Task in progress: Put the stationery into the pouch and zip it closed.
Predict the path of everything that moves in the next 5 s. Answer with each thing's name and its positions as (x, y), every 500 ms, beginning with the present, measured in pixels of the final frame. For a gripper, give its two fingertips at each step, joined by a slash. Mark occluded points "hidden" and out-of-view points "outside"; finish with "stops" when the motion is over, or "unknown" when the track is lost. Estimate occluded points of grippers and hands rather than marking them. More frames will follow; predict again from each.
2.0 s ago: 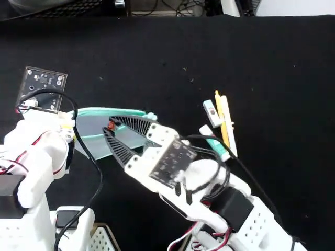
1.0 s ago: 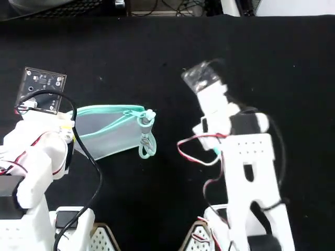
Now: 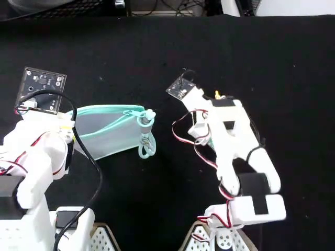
green and white glue stick: (215, 143) (214, 144) hidden (199, 174) (199, 170) (202, 143) (174, 117) (113, 103) (106, 116) hidden hidden
right gripper: (200, 134)/(214, 125) (202, 135)/(210, 129) (191, 153)/(200, 146) (186, 161)/(195, 154) (185, 160)/(194, 153) (187, 136)/(201, 125) (160, 115)/(177, 101) (97, 102)/(110, 84) (93, 118)/(102, 101) (114, 121)/(128, 93) (186, 95)/(202, 81)

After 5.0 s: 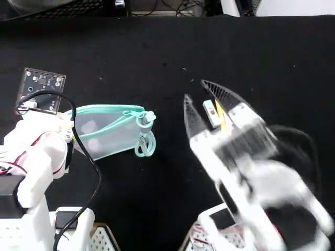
light blue eraser: (212, 113) (212, 113) hidden hidden (212, 113) (212, 113) (211, 114) (204, 143) (201, 151) (201, 152) hidden
right gripper: (186, 95)/(202, 81) (209, 112)/(229, 106) (206, 107)/(224, 100) (203, 107)/(218, 100) (202, 106)/(214, 99) (203, 107)/(213, 102) (203, 108)/(212, 103) (195, 138)/(203, 132) (191, 146)/(199, 140) (192, 147)/(200, 140) (188, 132)/(198, 125)

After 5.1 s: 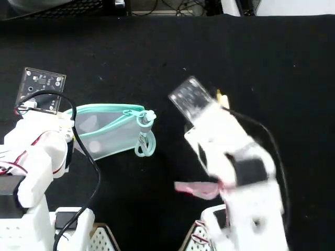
light blue eraser: hidden (126, 114) (111, 111) (103, 115) hidden hidden hidden hidden hidden hidden hidden
yellow pen: (223, 121) (223, 121) (223, 121) (223, 121) (223, 121) (223, 121) (223, 121) (223, 121) (222, 121) (224, 124) (224, 142)
white pen: (229, 127) (229, 127) (229, 127) (229, 127) (229, 127) hidden hidden hidden (241, 129) (240, 130) hidden
right gripper: (187, 129)/(198, 121) (128, 120)/(136, 104) (100, 114)/(110, 99) (96, 120)/(108, 101) (121, 122)/(137, 98) (168, 114)/(184, 100) (215, 107)/(231, 101) (213, 104)/(228, 98) (212, 104)/(223, 98) (211, 109)/(217, 105) (206, 126)/(211, 121)

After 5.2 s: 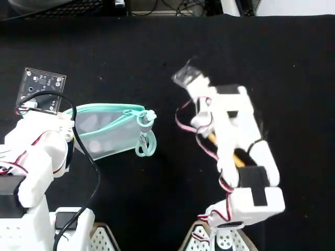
yellow pen: (225, 150) (218, 156) (216, 149) (198, 108) (160, 94) (121, 95) (109, 112) (109, 133) (108, 144) stops
right gripper: (204, 133)/(209, 128) (198, 143)/(203, 139) (199, 137)/(205, 132) (190, 106)/(200, 99) (151, 88)/(164, 77) (109, 90)/(120, 78) (98, 109)/(106, 99) (99, 114)/(109, 99) (127, 114)/(139, 98) (173, 115)/(187, 103) (220, 116)/(234, 107)

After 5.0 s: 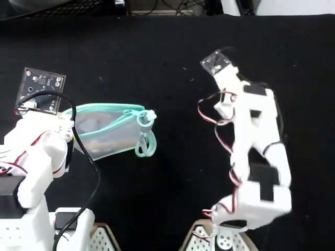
white pen: (243, 130) (239, 131) (234, 132) (213, 143) (204, 149) hidden hidden (172, 117) (149, 106) (129, 95) (111, 85)
right gripper: (220, 116)/(234, 107) (220, 117)/(230, 110) (219, 118)/(225, 113) (199, 128)/(204, 124) (190, 135)/(196, 130) (188, 125)/(196, 119) (178, 114)/(188, 106) (163, 113)/(174, 102) (142, 103)/(154, 91) (119, 91)/(131, 79) (99, 81)/(112, 68)

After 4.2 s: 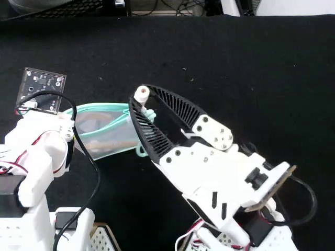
white pen: (140, 101) (122, 91) (104, 81) (111, 110) (111, 131) (109, 135) (114, 134) (115, 134) stops
right gripper: (131, 97)/(143, 85) (111, 87)/(123, 75) (91, 77)/(104, 64) (102, 110)/(111, 98) (107, 136)/(115, 122) (118, 143)/(128, 124) (139, 142)/(149, 126) (143, 129)/(158, 111) (143, 119)/(160, 100) (143, 116)/(160, 97) (147, 116)/(161, 99)

